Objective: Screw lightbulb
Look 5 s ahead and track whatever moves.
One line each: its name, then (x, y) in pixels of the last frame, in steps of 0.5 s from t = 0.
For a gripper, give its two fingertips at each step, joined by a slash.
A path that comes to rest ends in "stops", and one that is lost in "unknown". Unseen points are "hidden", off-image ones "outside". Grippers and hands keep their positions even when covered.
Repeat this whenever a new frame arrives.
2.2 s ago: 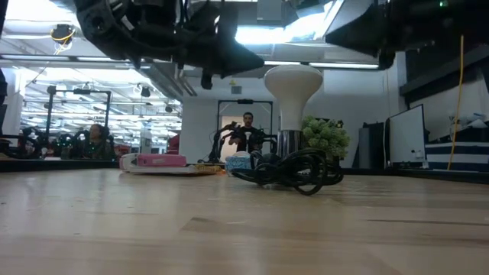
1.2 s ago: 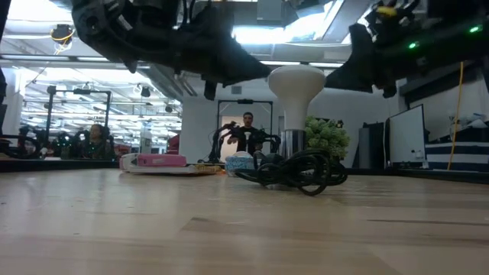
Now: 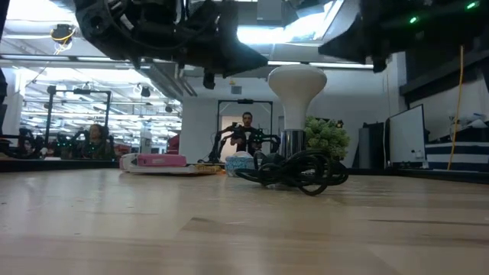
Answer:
chrome lamp socket with black cord: (295, 164) (295, 164) (295, 164) (305, 165) (307, 165) (309, 165) (310, 165) stops
robot's left gripper: (267, 60)/(267, 60) (266, 76)/(266, 76) (269, 74)/(269, 74) (272, 70)/(272, 70) (273, 64)/(273, 64) (272, 48)/(272, 48) (264, 82)/(264, 82) (267, 80)/(267, 80) (271, 75)/(271, 75) (271, 59)/(271, 59) (266, 52)/(266, 52)
robot's right gripper: (319, 49)/(319, 50) (322, 66)/(323, 67) (323, 74)/(323, 75) (316, 83)/(316, 83) (309, 87)/(310, 88) (328, 32)/(329, 32) (322, 67)/(322, 68) (318, 83)/(318, 84) (309, 88)/(310, 88) (315, 76)/(316, 76) (326, 47)/(326, 48)

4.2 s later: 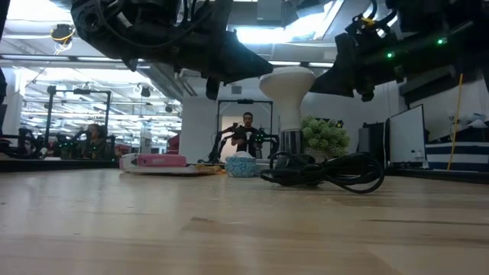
robot's left gripper: (272, 71)/(272, 71) (269, 50)/(269, 50) (264, 60)/(264, 60) (270, 80)/(270, 80) (274, 72)/(274, 72) (276, 69)/(276, 69) (278, 53)/(278, 53) (270, 64)/(270, 64) (274, 78)/(274, 78) (280, 70)/(280, 70) (282, 52)/(282, 52)
robot's right gripper: (307, 87)/(307, 88) (325, 56)/(325, 57) (322, 62)/(323, 63) (318, 77)/(318, 78) (321, 83)/(322, 84) (308, 92)/(309, 92) (316, 71)/(317, 72) (326, 50)/(326, 51) (317, 78)/(317, 78) (313, 85)/(313, 85) (312, 80)/(312, 81)

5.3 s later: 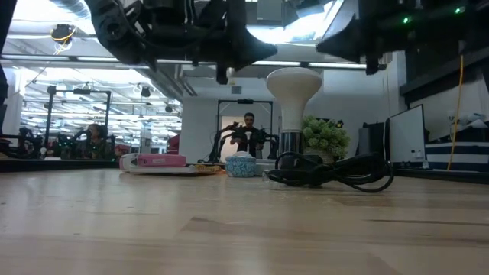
robot's left gripper: (277, 49)/(277, 49) (270, 78)/(270, 78) (273, 78)/(273, 78) (279, 72)/(279, 72) (280, 67)/(280, 67) (281, 52)/(281, 52) (272, 67)/(272, 67) (273, 78)/(273, 78) (275, 78)/(275, 78) (280, 74)/(280, 74) (279, 74)/(279, 74)
robot's right gripper: (317, 47)/(317, 48) (314, 57)/(314, 58) (315, 75)/(315, 76) (320, 81)/(320, 82) (312, 105)/(312, 105) (317, 67)/(317, 67) (326, 39)/(326, 40) (315, 65)/(315, 66) (318, 73)/(319, 73) (319, 81)/(320, 82) (308, 89)/(309, 89)

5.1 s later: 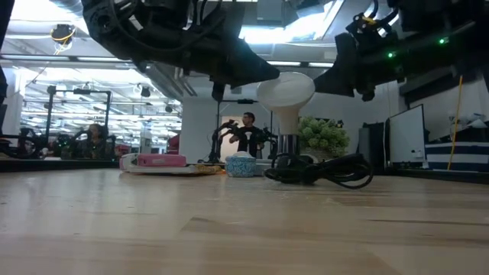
white light bulb: (287, 98) (277, 128) (256, 137) (235, 146) (226, 150) stops
robot's left gripper: (278, 75)/(278, 75) (273, 89)/(273, 89) (262, 115)/(262, 115) (250, 131)/(250, 131) outside outside outside (154, 68)/(154, 68) (140, 115)/(140, 115) (128, 137)/(128, 137) (135, 97)/(135, 97)
robot's right gripper: (307, 87)/(308, 88) (303, 91)/(304, 92) (293, 116)/(293, 116) (289, 112)/(289, 112) (325, 1)/(325, 2) outside (363, 49)/(363, 50) (369, 106)/(369, 107) (370, 109)/(370, 109) (371, 109)/(371, 110) (380, 74)/(380, 75)

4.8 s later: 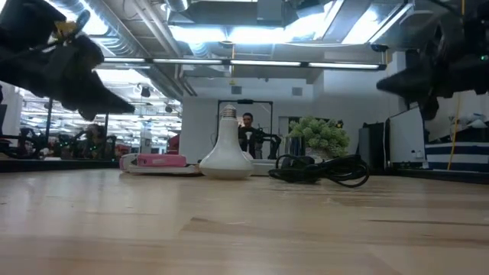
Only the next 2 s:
robot's left gripper: (134, 113)/(134, 113) (135, 78)/(135, 78) stops
robot's right gripper: (377, 89)/(377, 90) (382, 68)/(381, 70) stops

